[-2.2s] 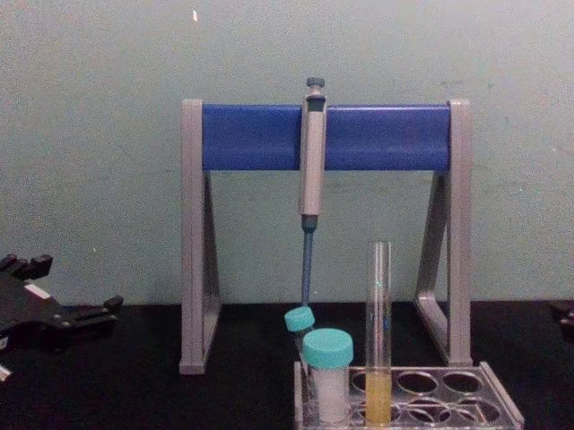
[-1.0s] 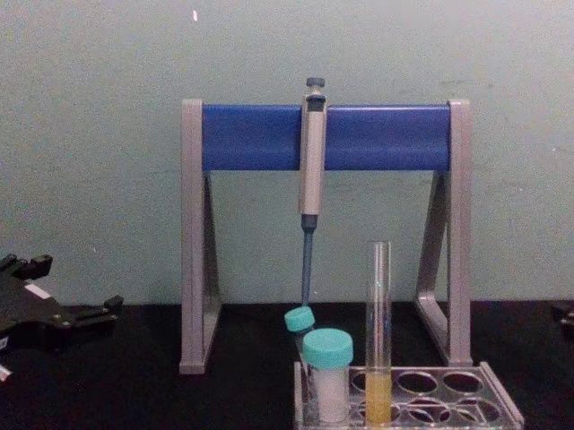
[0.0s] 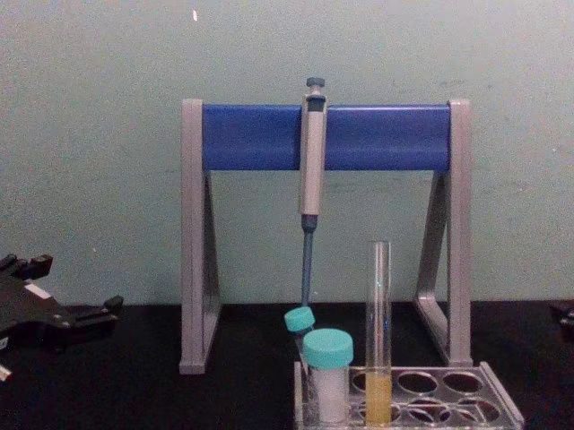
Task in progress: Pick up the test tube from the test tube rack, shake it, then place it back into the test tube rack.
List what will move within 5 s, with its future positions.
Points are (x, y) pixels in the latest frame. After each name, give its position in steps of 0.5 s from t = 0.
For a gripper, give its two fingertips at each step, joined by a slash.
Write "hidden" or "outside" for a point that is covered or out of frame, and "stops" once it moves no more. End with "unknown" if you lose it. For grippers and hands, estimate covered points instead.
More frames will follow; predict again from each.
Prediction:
glass test tube with yellow liquid: (378, 348) (378, 348) (378, 348) (378, 348) (378, 348) (378, 348) (378, 348) (381, 347) (386, 345) (390, 344) (389, 339)
robot's right gripper: (559, 308)/outside (548, 317)/outside (471, 314)/(534, 285) (397, 304)/(453, 285) (357, 304)/(412, 287) (344, 308)/(398, 290) (342, 308)/(396, 288) (348, 304)/(390, 290) (363, 300)/(379, 294) (365, 299)/(379, 295) (357, 289)/(371, 283)

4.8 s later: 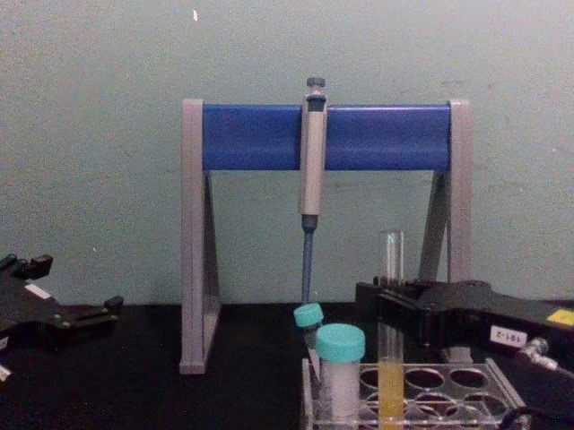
glass test tube with yellow liquid: (391, 340) (385, 337) (382, 325) (384, 253) (398, 186) (404, 180) (396, 187) (387, 195) (394, 199) (427, 197) (452, 219)
robot's right gripper: (363, 292)/(376, 286) (353, 289)/(367, 282) (350, 272)/(364, 264) (349, 194)/(364, 186) (369, 129)/(383, 122) (383, 127)/(397, 123) (417, 142)/(431, 137) (364, 158)/(379, 155) (374, 140)/(388, 137) (404, 144)/(418, 141) (427, 159)/(442, 155)

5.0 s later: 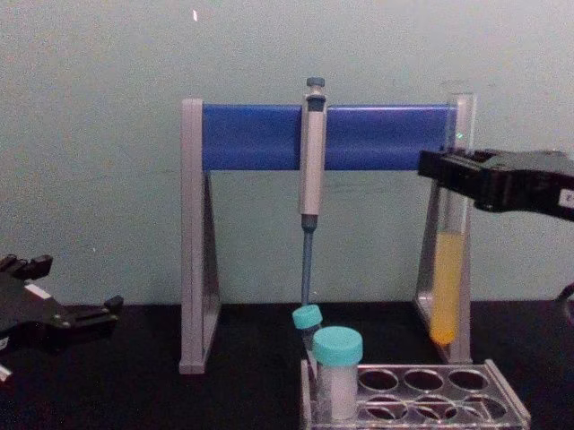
glass test tube with yellow liquid: (452, 219) (385, 209) (415, 210) (446, 211) (456, 215) (408, 214) (404, 202) (415, 202) (413, 213) (409, 245) (404, 287)
robot's right gripper: (427, 159)/(442, 155) (359, 149)/(374, 146) (380, 139)/(394, 137) (418, 141)/(433, 138) (435, 158)/(451, 155) (370, 151)/(385, 148) (385, 148)/(400, 145) (392, 148)/(407, 144) (389, 146)/(404, 143) (380, 180)/(393, 175) (374, 223)/(387, 217)

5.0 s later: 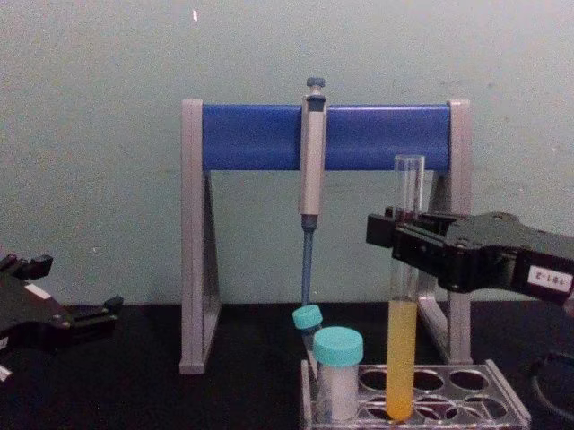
glass test tube with yellow liquid: (404, 287) (396, 288) (392, 314) (391, 336) (391, 347) (387, 347) stops
robot's right gripper: (374, 223)/(387, 217) (368, 225)/(381, 219) (363, 255)/(377, 248) (363, 288)/(377, 281) (363, 307)/(376, 300) (359, 308)/(378, 298) (344, 314)/(388, 291) (339, 316)/(395, 287) (387, 168)/(448, 141) (525, 226)/outside (532, 335)/outside

